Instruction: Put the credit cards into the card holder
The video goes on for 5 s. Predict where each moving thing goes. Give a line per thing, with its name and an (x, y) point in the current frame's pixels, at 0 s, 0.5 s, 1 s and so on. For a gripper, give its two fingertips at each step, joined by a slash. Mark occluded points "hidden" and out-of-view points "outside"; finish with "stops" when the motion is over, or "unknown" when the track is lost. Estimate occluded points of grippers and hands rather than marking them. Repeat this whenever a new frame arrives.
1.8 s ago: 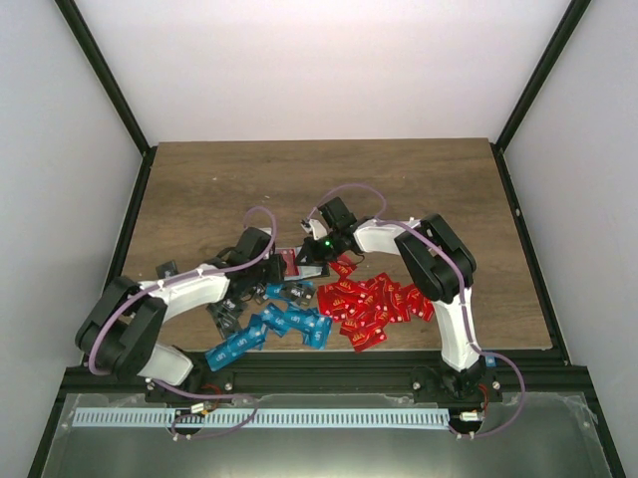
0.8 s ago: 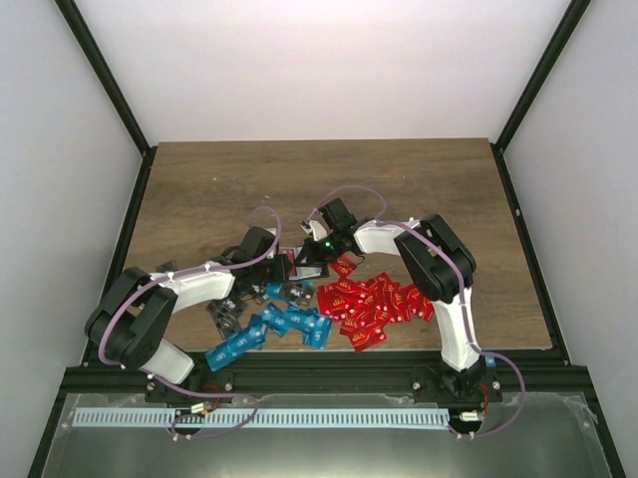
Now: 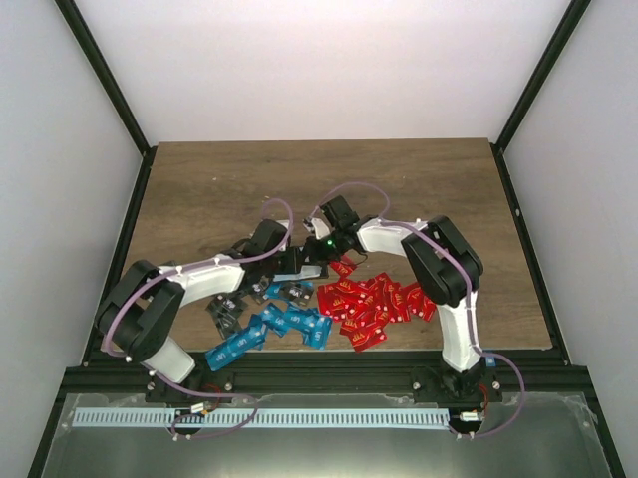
robot's left gripper: (291, 258)/(304, 258) (330, 248)/(342, 249) (324, 258)/(338, 261) (344, 308)/(356, 316) (346, 327)/(358, 337) (352, 327)/(363, 336) (355, 328)/(366, 338) (357, 332)/(367, 341) (361, 335)/(367, 340) (362, 344)/(367, 348) (360, 340)/(365, 345)
robot's right gripper: (298, 262)/(300, 262) (337, 253)/(343, 253) (349, 266)/(362, 267) (363, 299)/(379, 306) (363, 328)/(380, 340) (361, 335)/(377, 348) (359, 339)/(373, 350) (361, 343)/(373, 354) (365, 331)/(373, 341) (372, 339)/(383, 350) (364, 338)/(375, 349)

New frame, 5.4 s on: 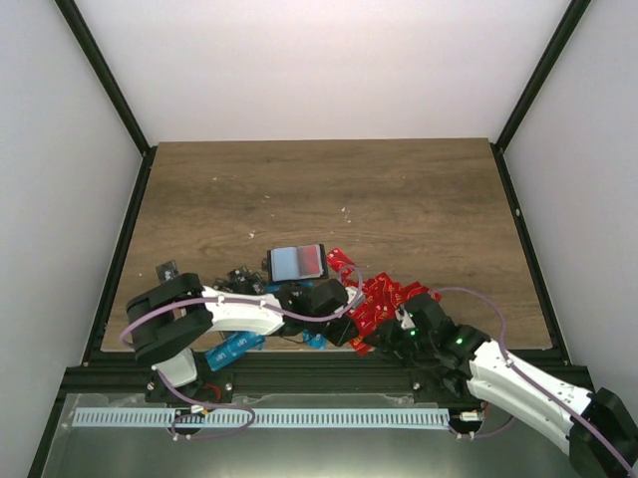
red credit card: (368, 341) (369, 341) (371, 342) (374, 314) (378, 281) (350, 240) (318, 229) (310, 242) (308, 246) (307, 249) (306, 252)
robot's left gripper: (353, 331)/(358, 334) (357, 333)/(362, 337) (361, 337)/(366, 340) (361, 329)/(368, 334) (323, 274)/(336, 279) (268, 244)/(283, 244) (263, 255)/(277, 254) (276, 265)/(289, 265) (269, 264)/(281, 263) stops
robot's right gripper: (364, 342)/(375, 352) (362, 345)/(374, 357) (365, 351)/(368, 353) (368, 343)/(368, 343) (371, 302)/(371, 302) (346, 253)/(346, 253) (315, 243)/(315, 243) (309, 257)/(309, 257) (307, 264)/(307, 264) stops

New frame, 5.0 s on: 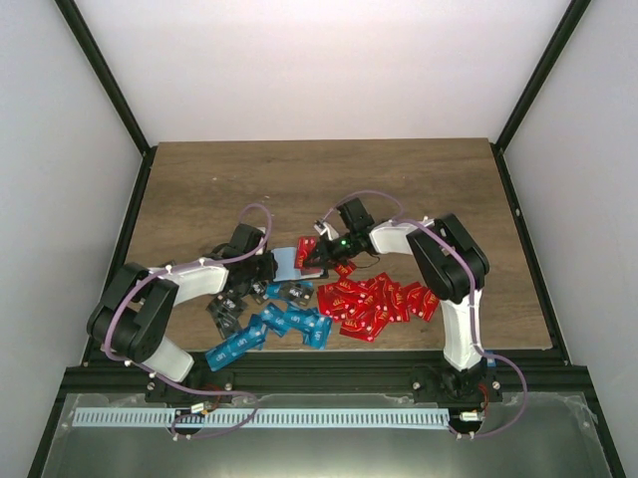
red credit card: (306, 252) (306, 253) (305, 256) (303, 259) (300, 261) (298, 263) (299, 263) (299, 264) (298, 264) (296, 264) (290, 265)

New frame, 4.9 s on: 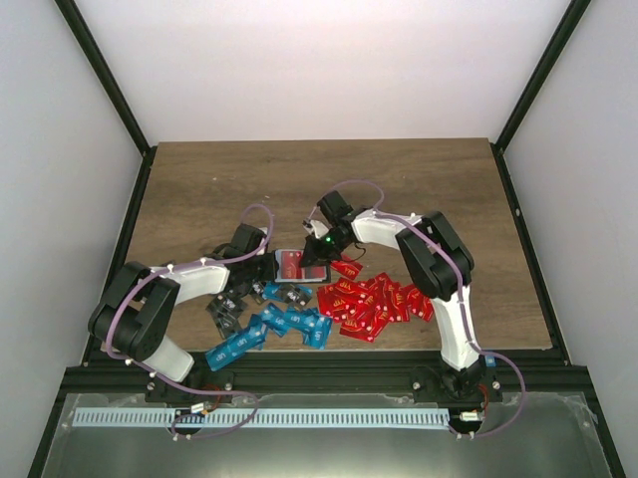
black card holder with clear sleeves: (301, 266) (296, 267) (291, 269) (285, 270) (285, 270) (287, 270) (293, 270) stops
red credit card: (292, 265) (288, 265) (285, 264) (281, 264) (284, 264) (297, 266) (307, 270) (307, 270) hidden hidden hidden
robot's left gripper: (272, 266)/(278, 266) (269, 266)/(278, 265) (261, 267)/(275, 266) (265, 263)/(277, 262) (267, 261)/(279, 259) (284, 270)/(295, 270) (294, 271)/(308, 271) (311, 273)/(325, 276) (338, 281)/(351, 285) stops
robot's right gripper: (300, 266)/(301, 266) (297, 266)/(298, 267) (294, 266)/(295, 266) (285, 268)/(286, 268) (290, 271)/(290, 271) (313, 253)/(314, 253) (332, 262)/(334, 262) (356, 285)/(367, 287) (356, 300)/(368, 307) stops

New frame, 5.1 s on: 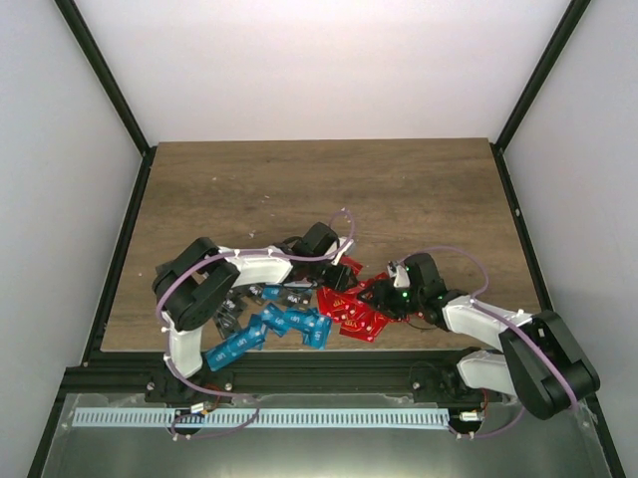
red credit card: (373, 287) (373, 287) (373, 287) (366, 288) (359, 284) (355, 262) (352, 238) (344, 234) (336, 229) (326, 238) (327, 257)
robot's left gripper: (344, 278)/(356, 283) (345, 278)/(356, 283) (345, 278)/(356, 283) (345, 279)/(356, 283) (339, 279)/(353, 283) (320, 248)/(341, 252) (308, 244)/(326, 248) (323, 238)/(334, 242) (334, 236)/(334, 236) (322, 240)/(322, 241) (328, 270)/(328, 271)
robot's right gripper: (358, 296)/(369, 303) (354, 295)/(364, 303) (356, 296)/(362, 302) (359, 296)/(361, 298) (358, 293)/(358, 293) (363, 266)/(363, 267) (365, 245)/(365, 245) (351, 243)/(351, 244) (346, 245)/(345, 245) (341, 260)/(349, 250) (337, 271)/(341, 260)

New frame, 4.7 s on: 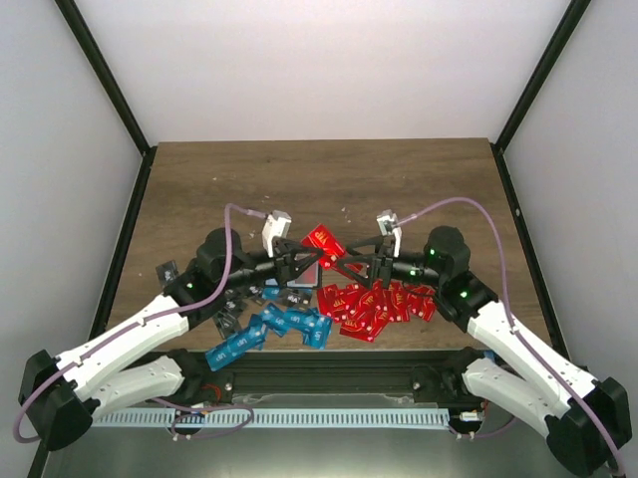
red credit card: (324, 245) (329, 265) (329, 262) (320, 266) (310, 269) (306, 269) (304, 269) (303, 269) (300, 267) (296, 266) (293, 266)
robot's left gripper: (323, 252)/(323, 252) (329, 272)/(329, 273) (315, 257)/(326, 265) (280, 254)/(296, 256) (275, 261)/(281, 261) (270, 261)/(274, 261) (269, 262)/(273, 262) stops
robot's right gripper: (338, 263)/(347, 247) (337, 272)/(338, 267) (336, 262)/(336, 262) (325, 268)/(325, 268) (312, 269)/(313, 269) (309, 269)/(309, 269) (307, 269)/(307, 269) (305, 267)/(305, 267) (303, 266)/(303, 266) (299, 265)/(299, 266) (294, 267)/(294, 267)

